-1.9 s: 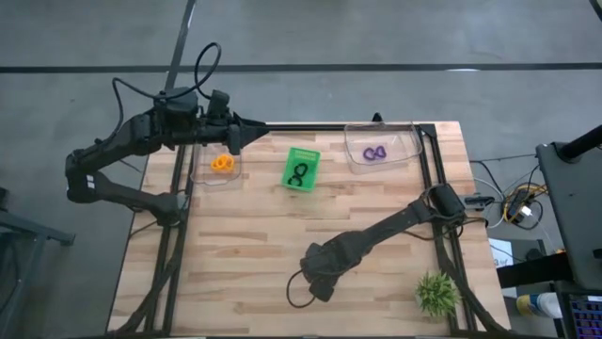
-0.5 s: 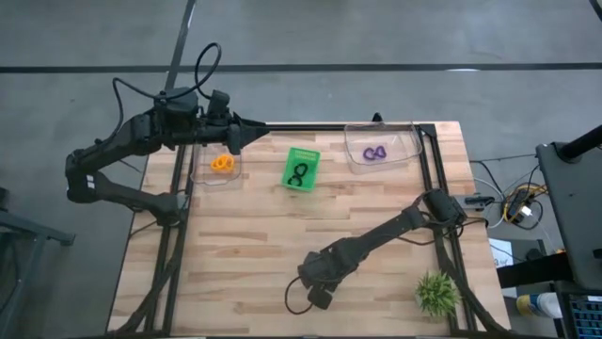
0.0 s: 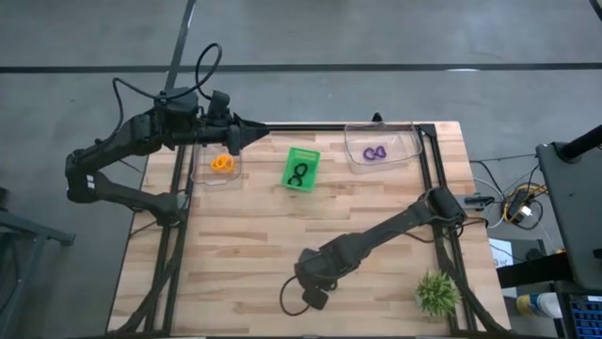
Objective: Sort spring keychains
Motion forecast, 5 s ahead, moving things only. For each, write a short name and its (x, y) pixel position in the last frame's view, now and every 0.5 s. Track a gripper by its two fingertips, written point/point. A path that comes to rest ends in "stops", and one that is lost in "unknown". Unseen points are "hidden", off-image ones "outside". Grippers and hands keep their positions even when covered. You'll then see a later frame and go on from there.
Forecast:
black spring keychain: hidden hidden hidden hidden hidden hidden (297, 193) (293, 182) (291, 179) (291, 176) (291, 174)
robot's left gripper: (265, 126)/(268, 130) (265, 126)/(268, 130) (265, 126)/(268, 130) (266, 129)/(270, 133) (270, 146)/(274, 150) (282, 172)/(281, 176) (284, 167)/(277, 171) (291, 168)/(285, 171) (295, 167)/(290, 170) (293, 170)/(285, 172) (300, 172)/(294, 174)
robot's right gripper: (317, 284)/(318, 284) (324, 293)/(331, 282) (326, 295)/(330, 286) (325, 289)/(325, 289) (310, 271)/(310, 271) (300, 224)/(300, 224) (294, 197)/(294, 197) (290, 187)/(290, 187) (288, 184)/(288, 184) stops

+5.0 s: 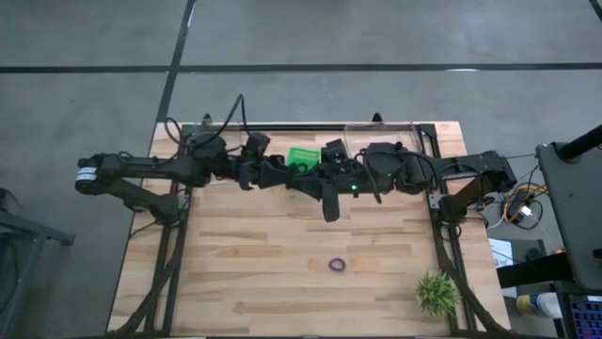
robot's left gripper: (300, 172)/(294, 174) (300, 175)/(295, 176) (299, 170)/(298, 170) (293, 165)/(293, 165) (291, 160)/(292, 160) (293, 161)/(294, 161) (295, 165)/(299, 167) (298, 151)/(305, 156) (289, 142)/(296, 148) (281, 142)/(287, 149) (272, 138)/(275, 143)
robot's right gripper: (286, 182)/(286, 182) (286, 184)/(286, 184) (286, 184)/(286, 181) (311, 183)/(316, 175) (318, 186)/(324, 178) (318, 186)/(324, 178) (318, 186)/(324, 178) (318, 189)/(325, 181) (320, 204)/(326, 196) (327, 218)/(334, 212) (332, 234)/(339, 228)

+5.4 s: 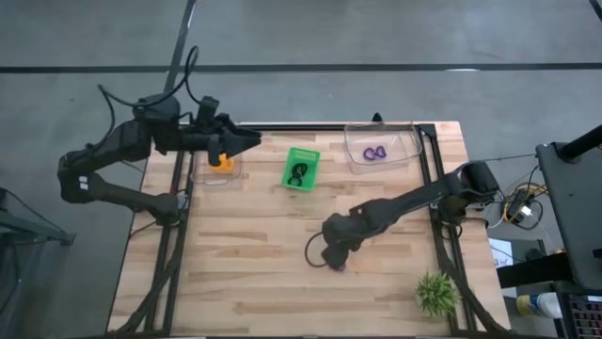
purple spring keychain: (337, 265) hidden hidden hidden hidden hidden (377, 149) (376, 149) hidden hidden hidden
robot's left gripper: (261, 134)/(261, 139) (257, 133)/(256, 138) (257, 133)/(256, 138) (257, 133)/(256, 138) (257, 135)/(256, 140) (257, 139)/(256, 143) (258, 141)/(257, 146) (259, 141)/(258, 145) (258, 141)/(258, 146) (265, 156)/(265, 156) (249, 157)/(249, 157)
robot's right gripper: (334, 256)/(341, 249) (337, 266)/(344, 259) (340, 264)/(340, 263) (342, 229)/(342, 229) (357, 186)/(357, 186) (370, 153)/(370, 153) (384, 142)/(384, 142) (379, 142)/(381, 142) (367, 155)/(374, 153) (331, 156)/(331, 156) (341, 165)/(341, 165)

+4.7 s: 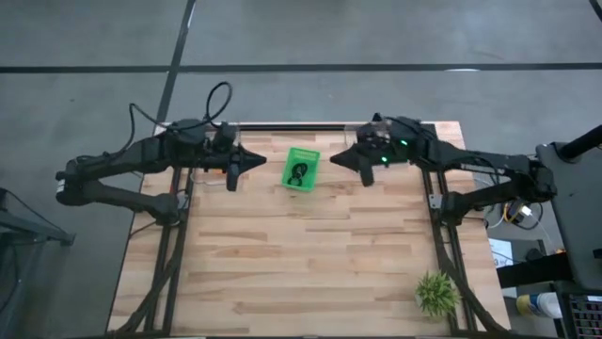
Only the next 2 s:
robot's left gripper: (265, 159)/(266, 159) (241, 164)/(241, 164) (229, 171)/(229, 171) (234, 178)/(234, 179) (238, 183)/(238, 183)
robot's right gripper: (328, 159)/(328, 159) (350, 176)/(350, 176) (356, 193)/(356, 193) (357, 210)/(357, 210) (375, 216)/(375, 216)

